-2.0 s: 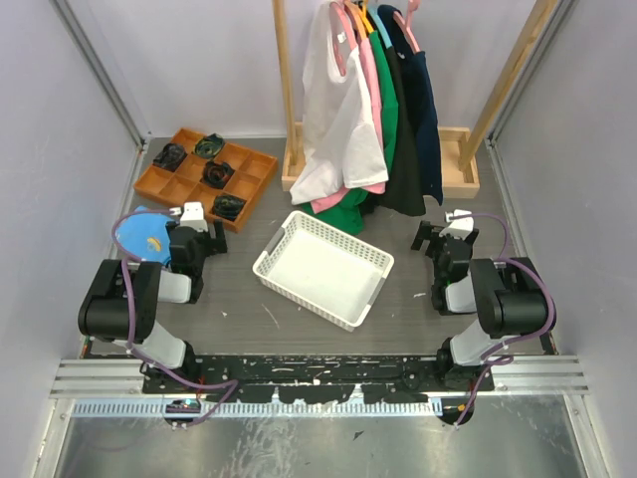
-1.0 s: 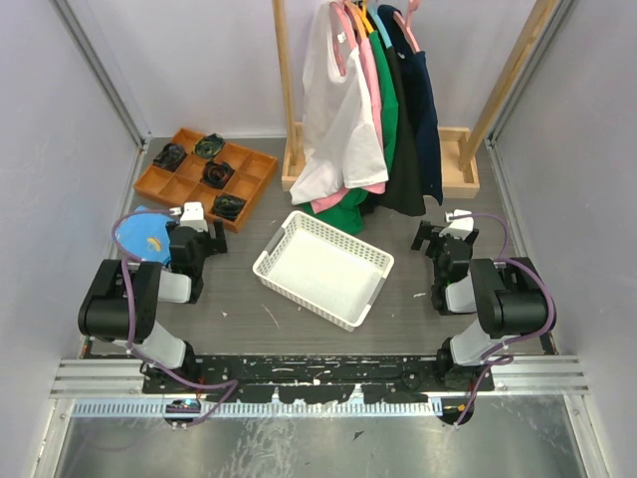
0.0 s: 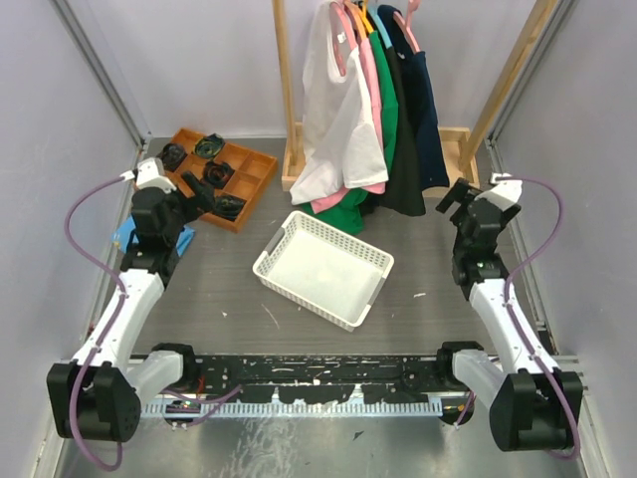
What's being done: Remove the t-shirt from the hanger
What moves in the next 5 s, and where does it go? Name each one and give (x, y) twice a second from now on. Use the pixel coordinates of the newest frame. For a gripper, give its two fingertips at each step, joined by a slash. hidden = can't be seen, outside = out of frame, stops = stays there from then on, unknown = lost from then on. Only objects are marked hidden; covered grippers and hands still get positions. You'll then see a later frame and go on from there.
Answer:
robot's left gripper: (181, 199)/(211, 186) (193, 187)/(215, 167) (174, 152)/(208, 140) (202, 141)/(234, 133) (245, 136)/(281, 134) (256, 152)/(288, 150) (259, 149)/(291, 142) (256, 159)/(289, 155) stops
robot's right gripper: (454, 193)/(488, 209) (482, 163)/(517, 187) (484, 101)/(523, 123) (447, 86)/(482, 101) (439, 90)/(468, 101) (434, 81)/(461, 90) (430, 72)/(456, 81) (428, 71)/(454, 78) (421, 67)/(445, 74) (408, 68)/(426, 72) (418, 71)/(422, 71)

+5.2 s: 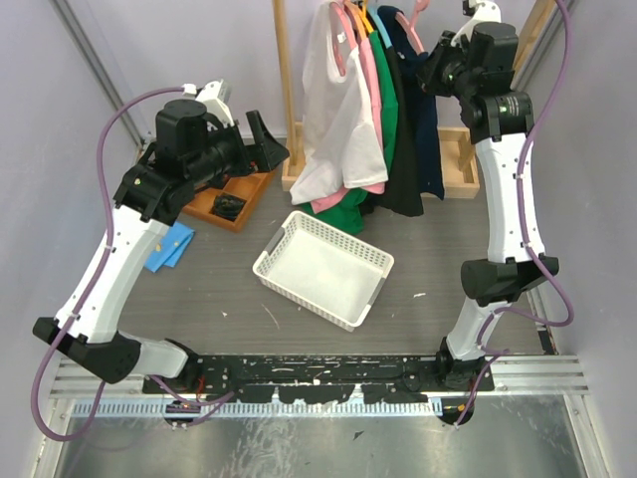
navy t-shirt: (419, 108) (421, 106) (430, 112) (441, 120) (455, 132) (488, 142) (512, 144) (499, 166) (459, 209) (451, 222) (452, 223)
pink plastic hanger: (410, 42) (413, 40) (436, 48) (461, 57) (489, 63) (553, 60) (574, 58) (538, 87) (490, 138) (486, 151) (490, 153)
robot's left gripper: (254, 156)/(287, 152) (256, 151)/(289, 147) (262, 147)/(294, 143) (280, 116)/(311, 113) (302, 120)/(333, 120) (322, 126)/(353, 128) (325, 126)/(357, 130) (331, 119)/(363, 124) (362, 116)/(395, 123) (370, 118)/(404, 126) (376, 115)/(407, 116)
robot's right gripper: (419, 71)/(422, 71) (422, 68)/(426, 68) (436, 61)/(439, 61) (461, 89)/(465, 89) (492, 113)/(496, 113) (535, 122)/(540, 123) (598, 97)/(604, 98) (530, 139)/(535, 140) (493, 184)/(497, 185) (489, 196)/(493, 196) (492, 197)/(497, 198)

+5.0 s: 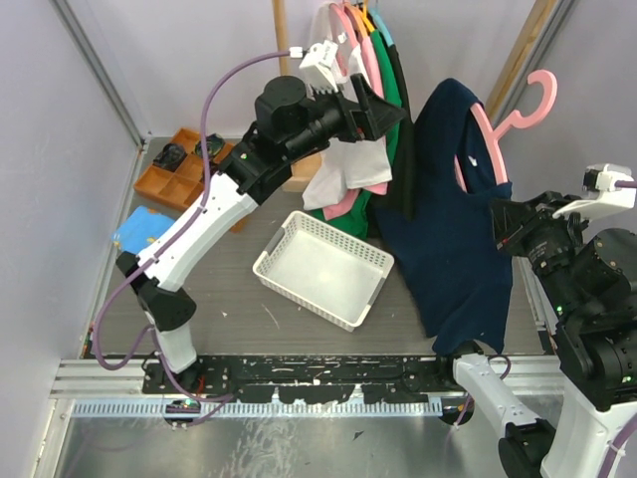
navy t-shirt: (452, 223) (450, 229) (451, 227) (452, 222) (453, 224) (453, 227) (451, 230) (449, 233) (448, 237) (445, 232) (443, 227)
pink plastic hanger: (491, 153) (489, 159) (492, 158) (496, 154) (496, 157) (497, 161) (492, 164) (488, 169) (484, 173) (481, 166) (479, 159)
robot's left gripper: (374, 111)/(404, 110) (381, 102)/(413, 105) (390, 110)/(426, 124) (399, 120)/(434, 136) (405, 118)/(441, 136) (418, 130)/(454, 151) (421, 134)/(458, 156) (427, 128)/(465, 147) (437, 125)/(462, 136) (461, 138)/(461, 138) (453, 144)/(468, 159)
robot's right gripper: (493, 197)/(497, 198) (492, 203)/(496, 204) (496, 201)/(500, 202) (497, 197)/(501, 197) (496, 201)/(500, 201) (500, 205)/(505, 206) (495, 208)/(500, 208) (492, 211)/(497, 211) (491, 219)/(496, 219) (489, 215)/(493, 215) (485, 198)/(489, 198)

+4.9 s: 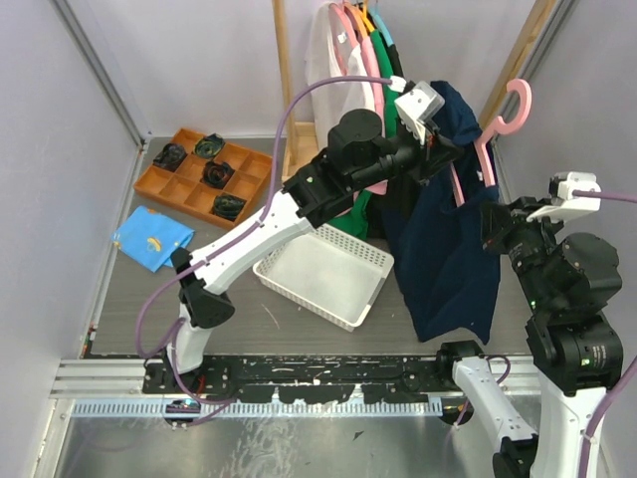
navy t-shirt: (443, 227) (442, 227) (439, 232) (439, 234) (438, 235) (437, 235) (440, 247) (438, 244) (434, 235) stops
pink plastic hanger: (479, 159) (479, 159) (466, 164) (462, 165) (460, 165) (458, 165) (461, 177) (452, 169) (440, 152) (436, 145) (435, 143)
robot's left gripper: (461, 150)/(462, 150) (446, 122)/(475, 153) (463, 115)/(485, 143) (461, 125)/(478, 149) (464, 125)/(477, 143) (468, 136)/(472, 141) (473, 152)/(475, 154) (456, 144)/(459, 147) (445, 119)/(448, 121) (442, 113)/(444, 116) (440, 112)/(443, 114)
robot's right gripper: (484, 199)/(488, 200) (482, 199)/(486, 199) (473, 202)/(477, 202) (470, 204)/(474, 204) (468, 204)/(472, 204) (467, 204)/(471, 204) (471, 219)/(475, 219) (480, 222)/(496, 222) (484, 237)/(501, 239) (488, 254)/(499, 256) (494, 263)/(494, 263)

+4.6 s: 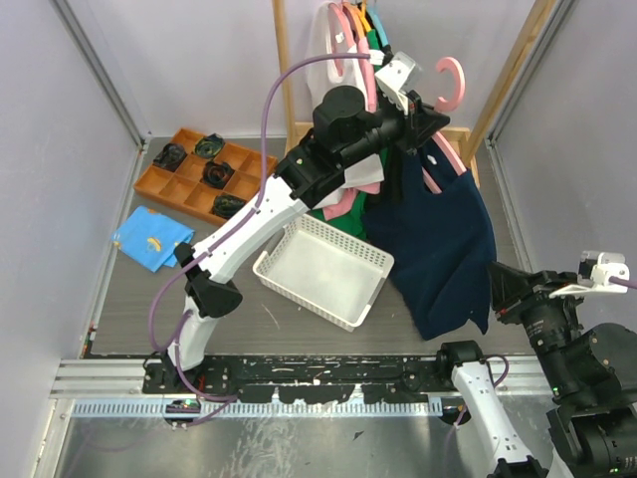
navy t-shirt: (433, 231) (433, 231) (434, 232) (435, 234) (425, 240) (417, 246) (418, 249) stops
pink plastic hanger: (436, 145) (435, 142) (435, 133) (436, 124) (439, 136) (442, 152) (444, 170) (445, 176) (448, 185) (451, 185) (464, 187)
robot's left gripper: (441, 113)/(444, 115) (439, 110)/(442, 112) (431, 100)/(434, 102) (426, 86)/(429, 87) (435, 92)/(438, 93) (439, 113)/(442, 114) (445, 129)/(448, 132) (448, 137)/(450, 139) (456, 143)/(459, 145) (454, 144)/(458, 147) (444, 134)/(465, 152)
robot's right gripper: (491, 259)/(496, 260) (496, 268)/(496, 268) (501, 282)/(501, 282) (503, 292)/(503, 292) (499, 278)/(505, 282) (507, 239)/(529, 244) (487, 217)/(513, 221) (473, 222)/(498, 224) (471, 221)/(484, 222) (474, 220)/(476, 220) (487, 223)/(489, 223)

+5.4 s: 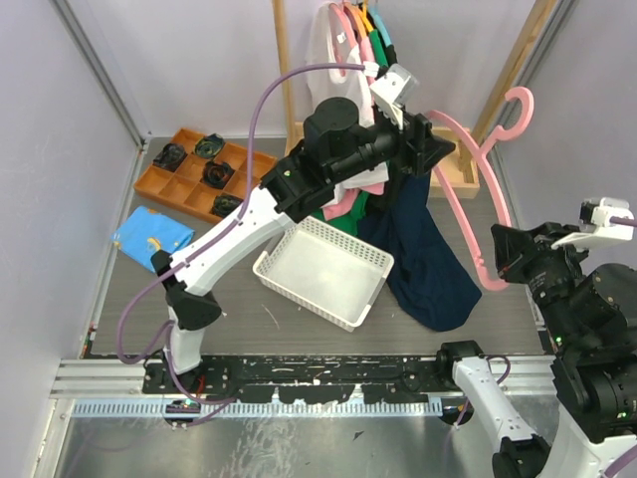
pink plastic hanger: (475, 185) (498, 145) (469, 89) (460, 69) (455, 54) (451, 53) (452, 61) (456, 61) stops
robot's left gripper: (431, 126)/(454, 144) (410, 138)/(431, 152) (373, 139)/(395, 153) (350, 149)/(373, 164) (343, 150)/(368, 165) (340, 148)/(366, 164) (339, 149)/(365, 164) (330, 144)/(357, 159) (328, 144)/(357, 161) (331, 150)/(359, 166) (326, 157)/(355, 172)
robot's right gripper: (497, 223)/(500, 223) (515, 195)/(517, 196) (484, 123)/(487, 124) (478, 94)/(481, 95) (472, 79)/(474, 80) (466, 76)/(468, 77) (464, 83)/(467, 83) (456, 83)/(476, 86) (475, 111)/(506, 119) (458, 196)/(483, 208) (423, 237)/(451, 252)

